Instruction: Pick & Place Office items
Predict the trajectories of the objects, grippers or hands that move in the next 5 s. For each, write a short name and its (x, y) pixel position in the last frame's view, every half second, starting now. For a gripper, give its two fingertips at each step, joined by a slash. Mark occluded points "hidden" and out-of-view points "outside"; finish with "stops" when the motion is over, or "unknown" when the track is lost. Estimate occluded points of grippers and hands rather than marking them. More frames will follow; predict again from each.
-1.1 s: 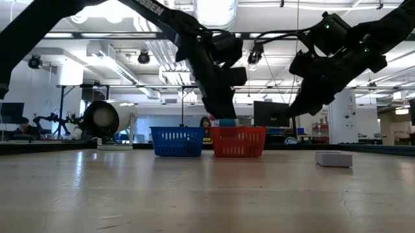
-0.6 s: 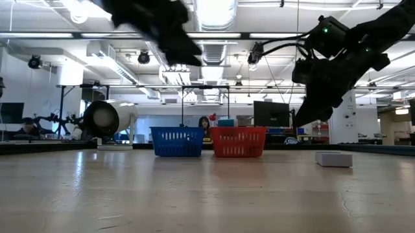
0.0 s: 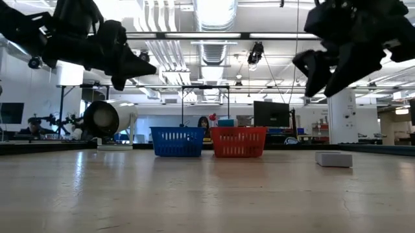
small white box: (334, 159) (330, 159) (316, 159) (309, 159) (281, 151) (229, 136) (177, 122) hidden hidden hidden hidden
robot's left gripper: (157, 71)/(157, 71) (155, 71)/(155, 70) (154, 76)/(154, 75) (152, 81)/(152, 80) (152, 82)/(152, 81) (151, 82)/(152, 82) (151, 83)/(151, 82) (148, 61)/(148, 61) (119, 26)/(119, 26) (114, 40)/(114, 40) (112, 52)/(112, 52)
robot's right gripper: (326, 97)/(309, 99) (354, 146)/(324, 144) (335, 171)/(306, 168) (321, 145)/(290, 142) (320, 178)/(296, 177) (195, 88)/(189, 86) (171, 120)/(169, 118) (181, 105)/(182, 105) (234, 13)/(232, 18) (286, 41)/(286, 41) (297, 58)/(297, 58)

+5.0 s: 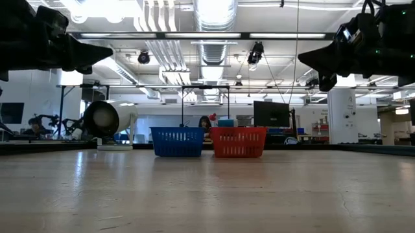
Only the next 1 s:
robot's left gripper: (112, 52)/(112, 52) (108, 48)/(108, 48) (106, 42)/(106, 42)
robot's right gripper: (297, 58)/(297, 58) (297, 56)/(297, 56) (317, 52)/(317, 52)

